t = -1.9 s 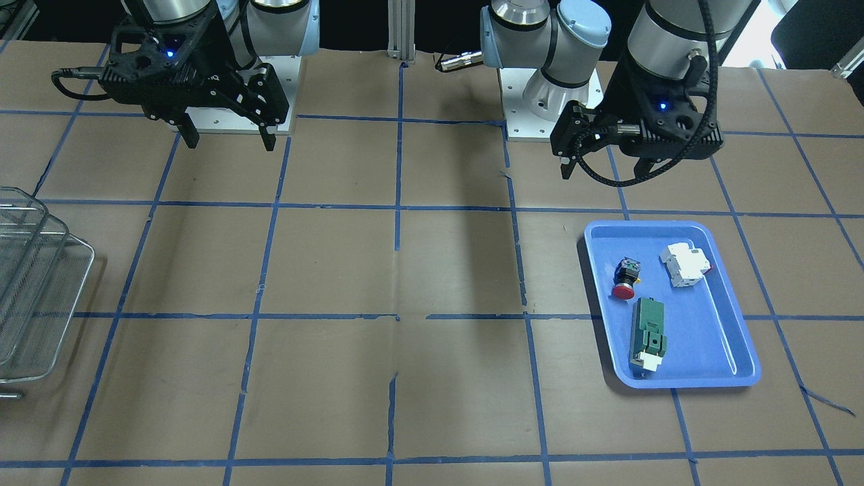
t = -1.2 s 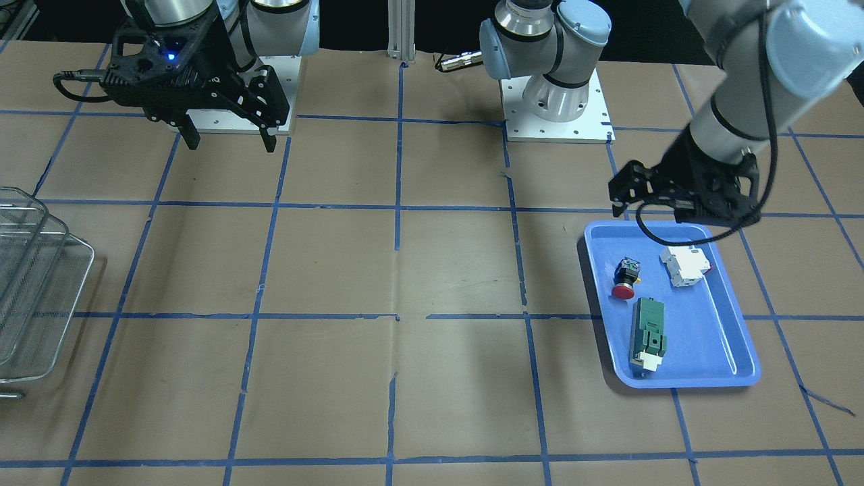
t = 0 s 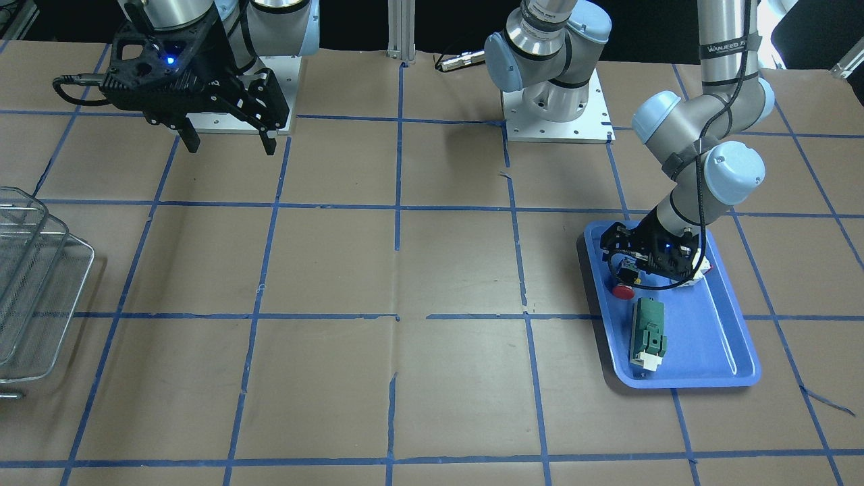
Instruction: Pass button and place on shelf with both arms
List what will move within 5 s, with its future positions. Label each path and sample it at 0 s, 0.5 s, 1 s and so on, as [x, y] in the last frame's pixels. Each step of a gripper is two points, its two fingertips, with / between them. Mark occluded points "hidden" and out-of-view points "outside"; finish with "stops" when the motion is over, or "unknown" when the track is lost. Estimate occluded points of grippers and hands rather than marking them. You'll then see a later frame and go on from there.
red push button: [626, 277] [626, 277] [580, 261] [505, 234] [439, 209] [388, 185] [381, 180] [382, 178] [379, 175] [377, 172] [375, 169]
robot's left gripper: [645, 271]/[604, 258] [633, 275]/[609, 267] [624, 276]/[604, 269] [553, 251]/[533, 237] [433, 206]/[422, 186] [394, 198]/[389, 177] [400, 203]/[394, 182] [404, 200]/[398, 179] [400, 197]/[394, 176] [398, 195]/[393, 174] [395, 191]/[389, 170]
robot's right gripper: [269, 151]/[199, 148] [268, 152]/[198, 149] [267, 152]/[198, 149] [267, 152]/[197, 149] [263, 154]/[194, 151] [218, 163]/[152, 161] [214, 149]/[163, 160] [283, 137]/[250, 161] [335, 129]/[307, 160] [356, 130]/[327, 165] [362, 145]/[335, 177]

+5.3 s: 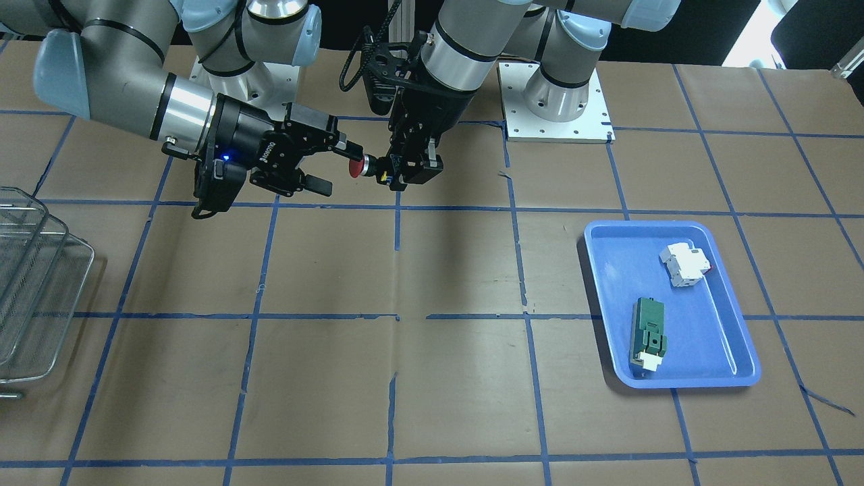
red push button: [373, 167] [372, 168] [371, 168] [370, 169] [368, 171] [366, 173] [282, 186] [198, 198] [63, 193] hidden hidden
robot's left gripper: [394, 190]/[388, 168] [394, 188]/[388, 167] [393, 187]/[388, 166] [393, 186]/[388, 166] [397, 190]/[388, 158] [416, 202]/[399, 154] [520, 235]/[477, 190] [606, 229]/[547, 207] [633, 195]/[570, 190] [611, 169]/[546, 163] [611, 168]/[546, 162]
robot's right gripper: [361, 155]/[333, 186] [368, 154]/[340, 183] [378, 149]/[350, 176] [376, 161]/[363, 174] [375, 161]/[362, 175] [367, 167]/[353, 181] [313, 187]/[292, 198] [220, 201]/[191, 206] [77, 194]/[42, 193] outside outside

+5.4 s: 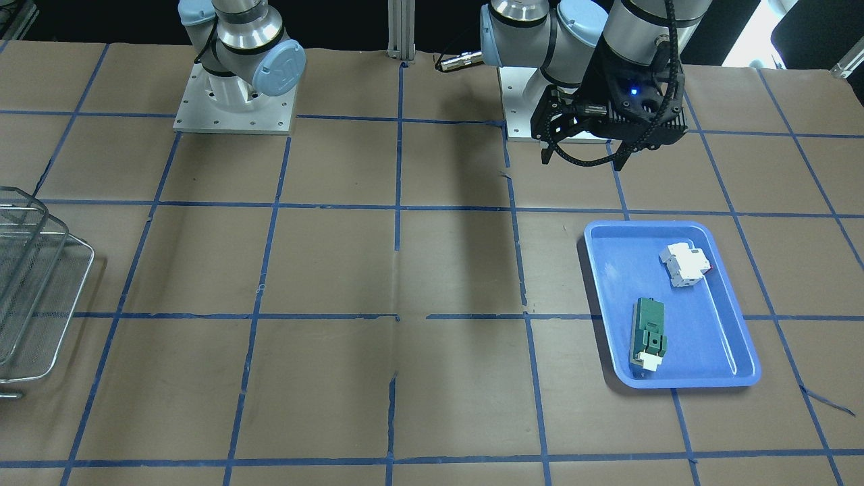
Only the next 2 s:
robot's right gripper: outside outside outside outside [40, 186]/outside

